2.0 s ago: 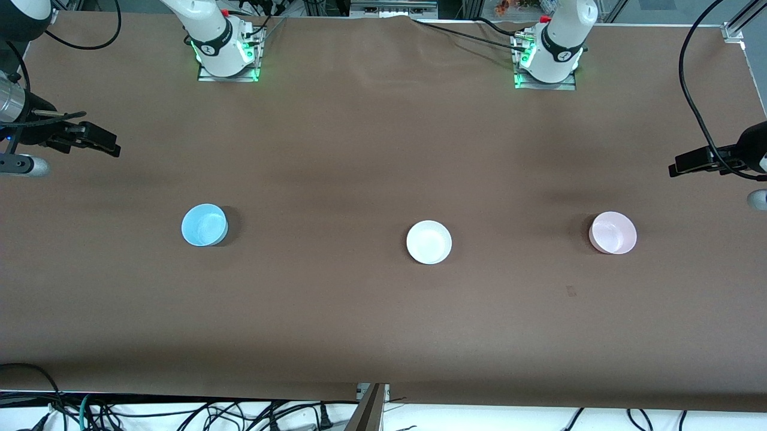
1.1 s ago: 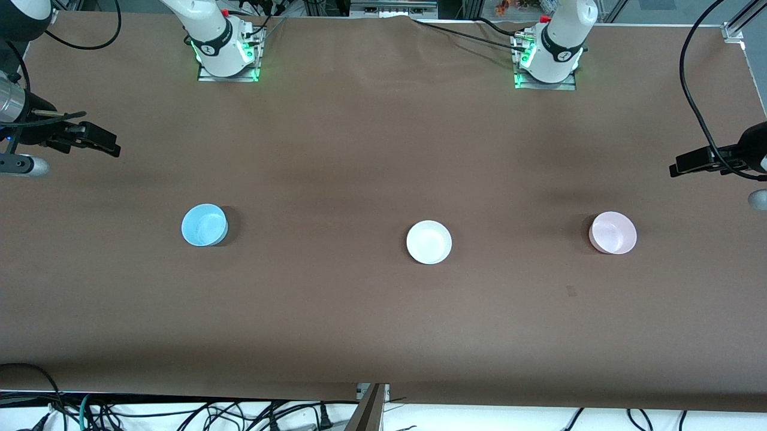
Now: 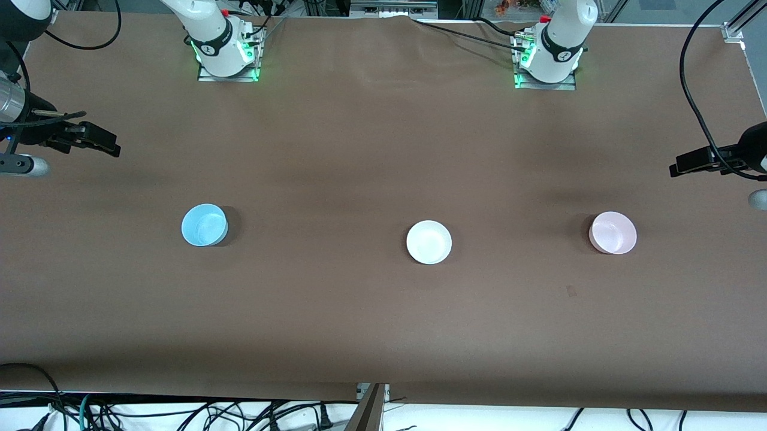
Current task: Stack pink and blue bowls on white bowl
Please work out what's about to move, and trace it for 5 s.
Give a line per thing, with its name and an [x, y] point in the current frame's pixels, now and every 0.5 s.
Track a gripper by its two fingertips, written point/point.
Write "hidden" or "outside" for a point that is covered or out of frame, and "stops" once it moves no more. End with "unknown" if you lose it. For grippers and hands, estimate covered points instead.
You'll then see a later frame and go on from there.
robot's left gripper: [672, 171]/[719, 169] [674, 171]/[720, 169] [674, 171]/[720, 169] [675, 171]/[721, 168] [686, 176]/[730, 170] [712, 177]/[752, 174] [712, 221]/[747, 219] [666, 261]/[694, 257] [644, 260]/[671, 257] [637, 243]/[664, 243] [627, 236]/[652, 236]

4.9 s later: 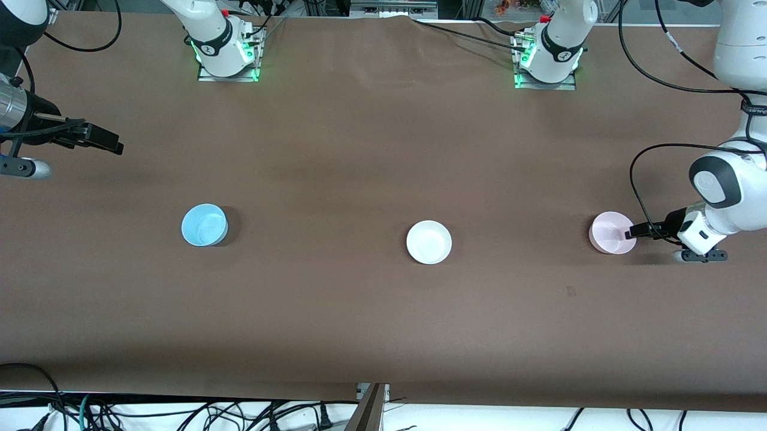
pink bowl: [612, 232] [612, 232] [614, 235] [590, 247] [538, 261] [465, 258] [429, 251] [424, 241] [427, 238] stops
robot's left gripper: [628, 236]/[654, 236] [629, 236]/[642, 237] [631, 237]/[632, 237] [622, 247]/[622, 247] [554, 260]/[555, 260] [479, 252]/[480, 252] [444, 246]/[445, 245] [439, 238]/[440, 238] [445, 236]/[446, 236] stops

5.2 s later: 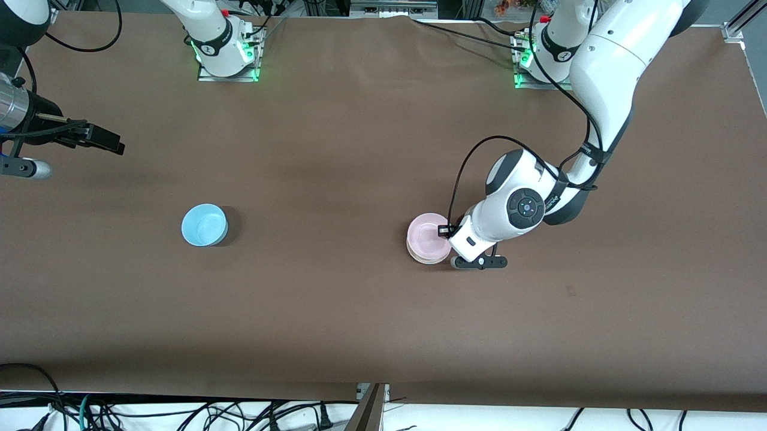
robot's left gripper: [449, 236]/[450, 236] [448, 239]/[449, 239] [447, 240]/[452, 240] [446, 247]/[472, 246] [492, 254]/[525, 249] [572, 253]/[608, 245] [648, 232]/[689, 223] [670, 205]/[717, 198] [667, 194]/[712, 182] [668, 191]/[715, 183] [664, 183]/[708, 175]
robot's right gripper: [77, 144]/[121, 150] [78, 144]/[121, 150] [78, 144]/[121, 150] [78, 144]/[121, 150] [78, 144]/[121, 150] [96, 166]/[137, 171] [146, 216]/[180, 221] [162, 230]/[193, 235] [171, 234]/[201, 239] [178, 225]/[206, 230] [175, 228]/[202, 231]

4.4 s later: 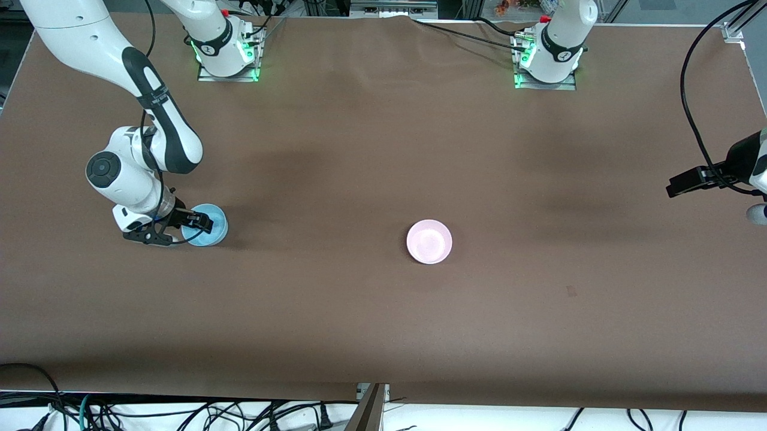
blue bowl: [205, 225] [205, 227] [205, 228] [224, 233] [258, 240] [298, 248] [371, 260] [417, 247] [428, 242] stops
robot's right gripper: [179, 226]/[208, 231] [175, 227]/[202, 231] [186, 229]/[195, 230] [191, 233]/[192, 233] [222, 240]/[223, 240] [281, 240]/[281, 240] [355, 256]/[356, 257] [403, 239]/[404, 239] [407, 239]/[408, 240] stops

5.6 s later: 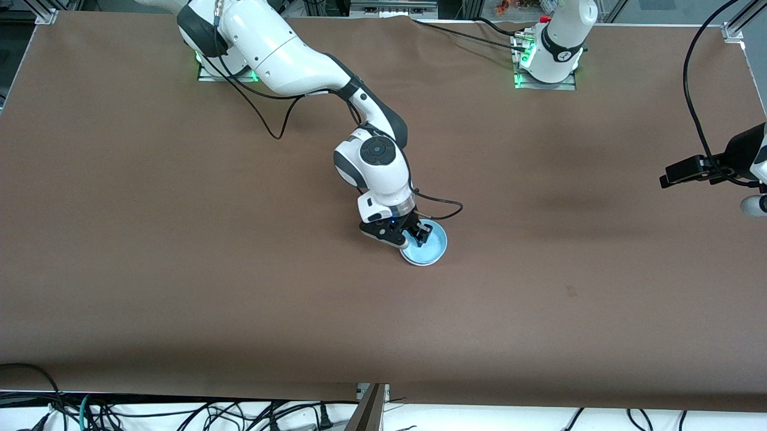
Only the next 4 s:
robot's right gripper: [406, 239]/[420, 244] [402, 246]/[419, 254] [396, 250]/[413, 258] [355, 225]/[378, 240] [256, 164]/[294, 179] [91, 154]/[137, 161] [62, 156]/[101, 167] [94, 118]/[130, 127] [102, 105]/[145, 109]

